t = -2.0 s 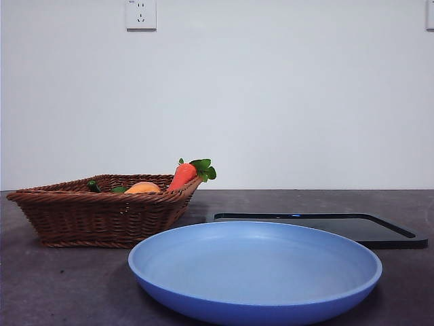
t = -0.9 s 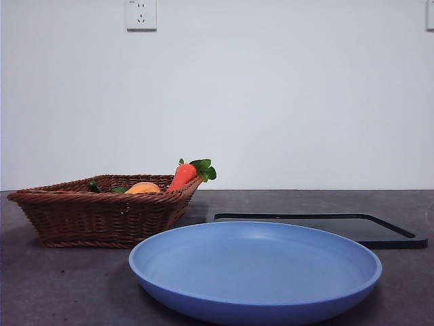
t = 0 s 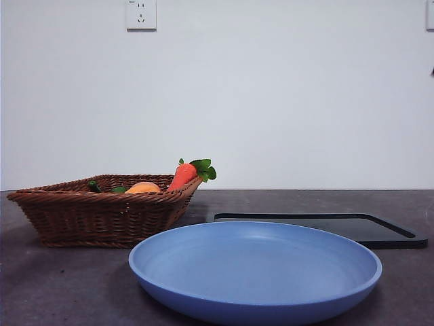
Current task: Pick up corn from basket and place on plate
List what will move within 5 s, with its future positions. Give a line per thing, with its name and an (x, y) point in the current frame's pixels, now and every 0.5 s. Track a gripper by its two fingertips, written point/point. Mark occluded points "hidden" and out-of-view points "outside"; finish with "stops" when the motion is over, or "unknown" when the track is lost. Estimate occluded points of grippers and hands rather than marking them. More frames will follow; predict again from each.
blue plate: (255, 272) (255, 272) (256, 271) (270, 245) (300, 142) (334, 87) (336, 91) (336, 109) (286, 148) (277, 163) (277, 163)
orange-yellow corn cob: (138, 198) (138, 198) (138, 198) (138, 198) (138, 198) (138, 199) (137, 193) (142, 147) (201, 89) (239, 139) (241, 149)
left gripper: outside outside outside (0, 60)/(28, 20) (56, 110)/(104, 80) (115, 180)/(164, 173) (111, 203)/(159, 200) (124, 151)/(162, 156) (193, 110)/(225, 98) (228, 152)/(269, 147) (227, 160)/(274, 154)
right gripper: outside (347, 192)/(380, 212) (324, 252)/(346, 255) (338, 215)/(352, 216) (369, 124)/(380, 126) (408, 71)/(419, 75) (409, 74)/(420, 78) (406, 89)/(417, 93) (354, 143)/(362, 146) (344, 156)/(352, 159) (344, 157)/(353, 159)

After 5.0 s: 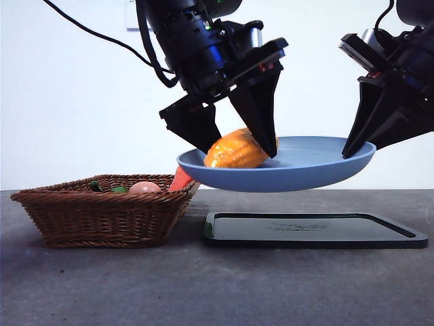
blue plate: (277, 164) (274, 155) (295, 185) (294, 215) (302, 216) stops
orange-yellow corn cob: (241, 150) (236, 136) (248, 172) (254, 205) (261, 204) stops
left gripper: (227, 162)/(274, 157) (233, 114)/(276, 95) (207, 64)/(246, 40) (194, 24)/(234, 1) (191, 22)/(231, 0) (191, 22)/(231, 0) (195, 20)/(235, 0) (205, 12)/(245, 0) outside outside outside
right gripper: (344, 157)/(353, 159) (342, 153)/(351, 156) (357, 183)/(365, 186) (351, 214)/(358, 216) (349, 214)/(376, 226) (383, 137)/(416, 151) outside outside outside outside outside

